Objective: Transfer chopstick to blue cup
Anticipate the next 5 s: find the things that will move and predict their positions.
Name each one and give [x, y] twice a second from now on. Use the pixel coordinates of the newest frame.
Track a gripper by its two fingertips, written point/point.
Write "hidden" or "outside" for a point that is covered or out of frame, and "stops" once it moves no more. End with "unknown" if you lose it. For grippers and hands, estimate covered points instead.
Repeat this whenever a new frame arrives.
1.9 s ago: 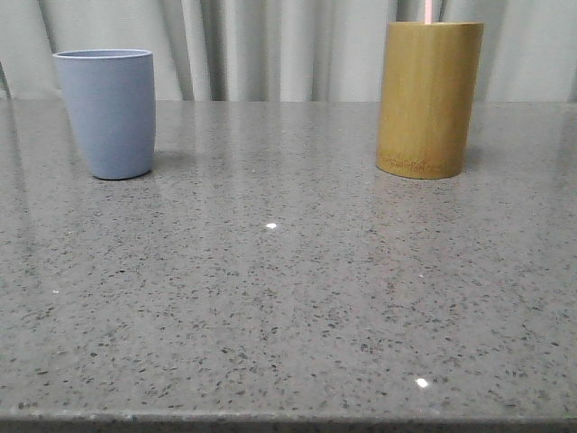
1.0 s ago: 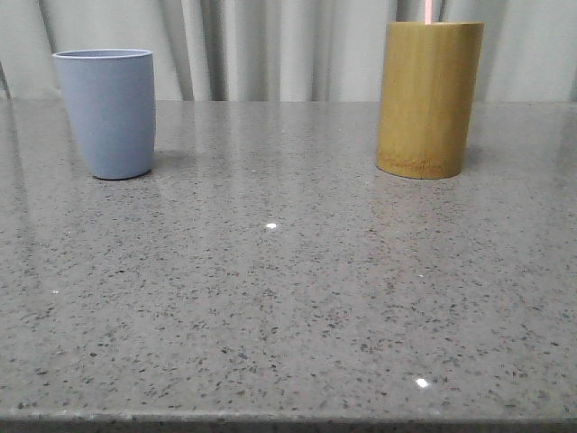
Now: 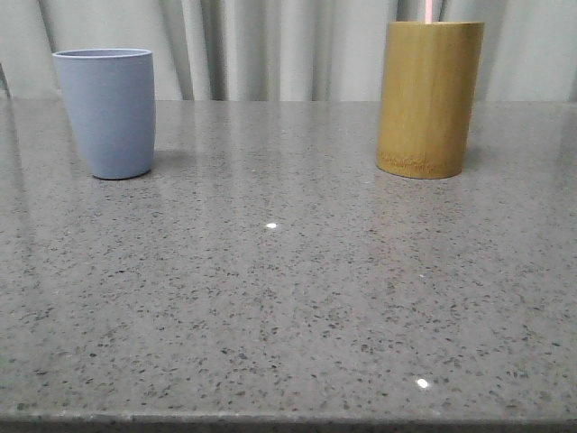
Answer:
blue cup: [110, 114] [110, 114] [110, 114] [110, 114] [110, 114] [110, 114] [110, 114] [106, 114] [108, 102] [145, 71] [248, 86]
black gripper: outside outside outside outside outside [24, 27]/[80, 22] [40, 65]/[85, 58] [53, 88]/[80, 80] [54, 71]/[76, 66] [91, 47]/[112, 39] [199, 64]/[219, 57]

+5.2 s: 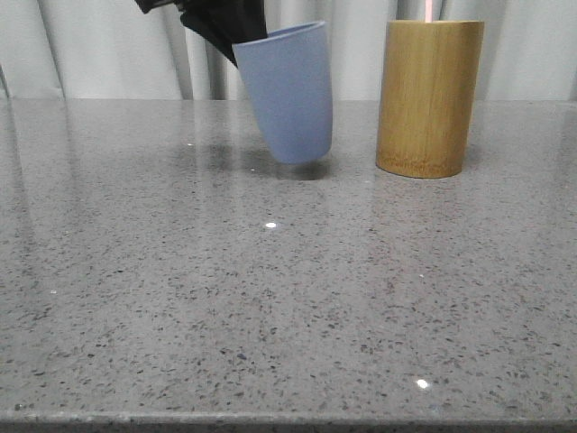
blue cup: [289, 92] [279, 111] stops
black gripper: [242, 71]/[261, 64] [238, 78]/[268, 72] [228, 66]/[269, 60] outside outside outside outside outside outside outside outside

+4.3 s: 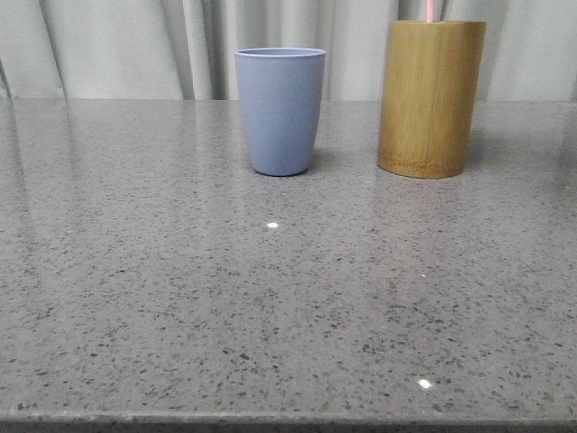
pink chopstick: [427, 50] hidden hidden hidden [293, 14] [279, 47] [262, 52] stops

